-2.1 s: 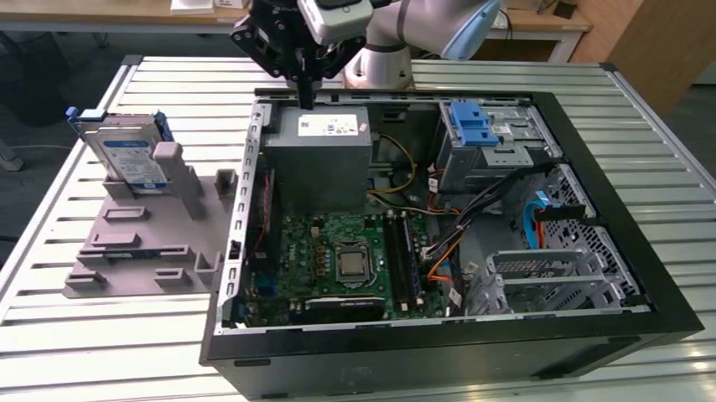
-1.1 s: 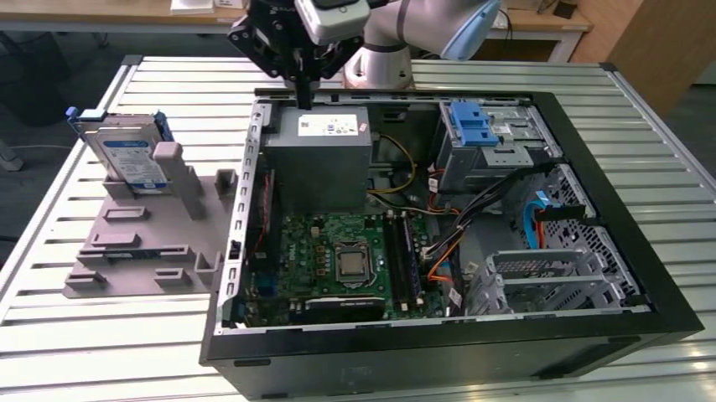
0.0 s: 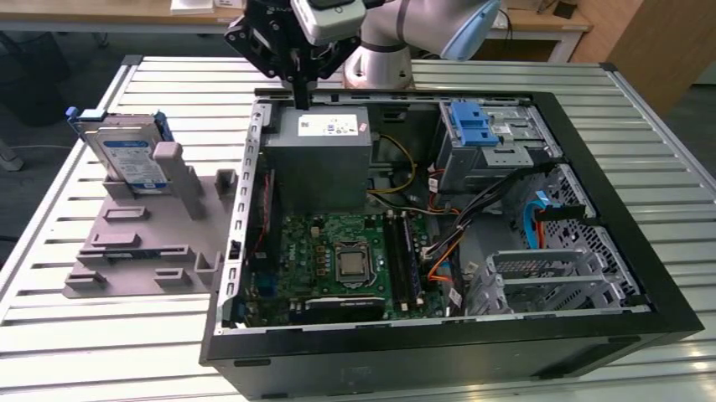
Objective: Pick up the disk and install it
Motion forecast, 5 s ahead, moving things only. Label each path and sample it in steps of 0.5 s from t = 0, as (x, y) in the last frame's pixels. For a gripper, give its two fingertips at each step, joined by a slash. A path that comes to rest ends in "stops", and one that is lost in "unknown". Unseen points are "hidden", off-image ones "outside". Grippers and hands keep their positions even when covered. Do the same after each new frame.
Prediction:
gripper: (306, 107)/(306, 107) (303, 107)/(303, 107) (298, 106)/(297, 106) (288, 104)/(287, 104) (284, 104)/(284, 104) (284, 104)/(283, 104) (282, 104)/(282, 104) (280, 104)/(280, 104) stops

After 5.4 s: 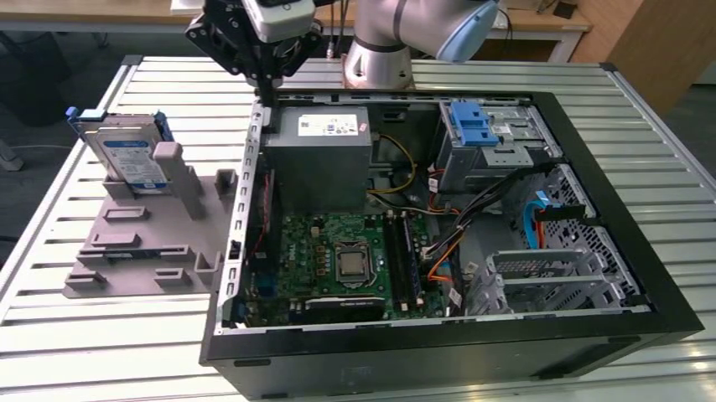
gripper: (274, 104)/(273, 104) (272, 104)/(271, 104) (270, 104)/(270, 104) (268, 105)/(268, 104) (266, 105)/(266, 105) (264, 105)/(263, 105) (262, 105)/(261, 105) (259, 105)/(259, 105) (256, 105)/(256, 105) (251, 104)/(250, 104) (243, 102)/(243, 102)

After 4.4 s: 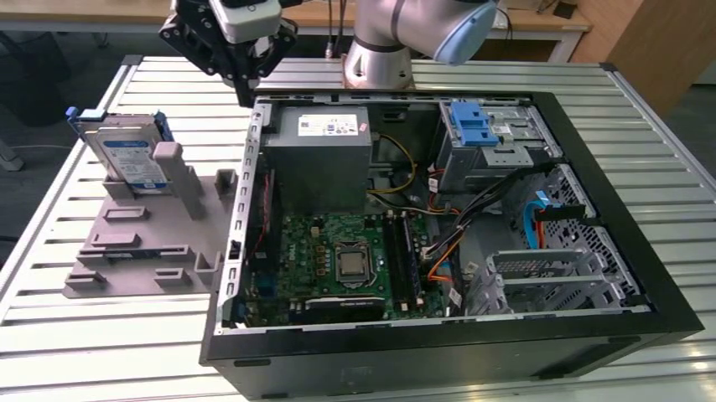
gripper: (252, 104)/(252, 104) (245, 103)/(244, 103) (238, 101)/(237, 101) (236, 101)/(235, 101) (235, 101)/(235, 101) (234, 101)/(233, 101) (230, 101)/(229, 101) (224, 100)/(223, 100) (217, 100)/(217, 100) (211, 100)/(210, 100) (205, 100)/(204, 100)

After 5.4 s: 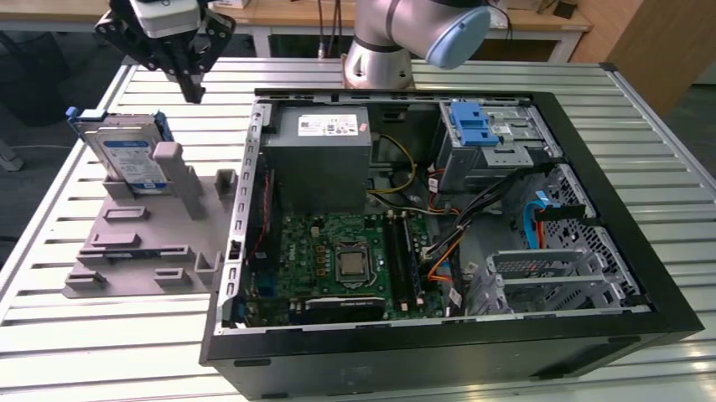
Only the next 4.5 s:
gripper: (199, 100)/(199, 100) (193, 100)/(192, 100) (187, 100)/(187, 100) (181, 99)/(181, 99) (176, 99)/(175, 99) (173, 99)/(173, 99) (173, 99)/(173, 99) (173, 99)/(173, 99) (169, 99)/(169, 99) (161, 98)/(161, 98)

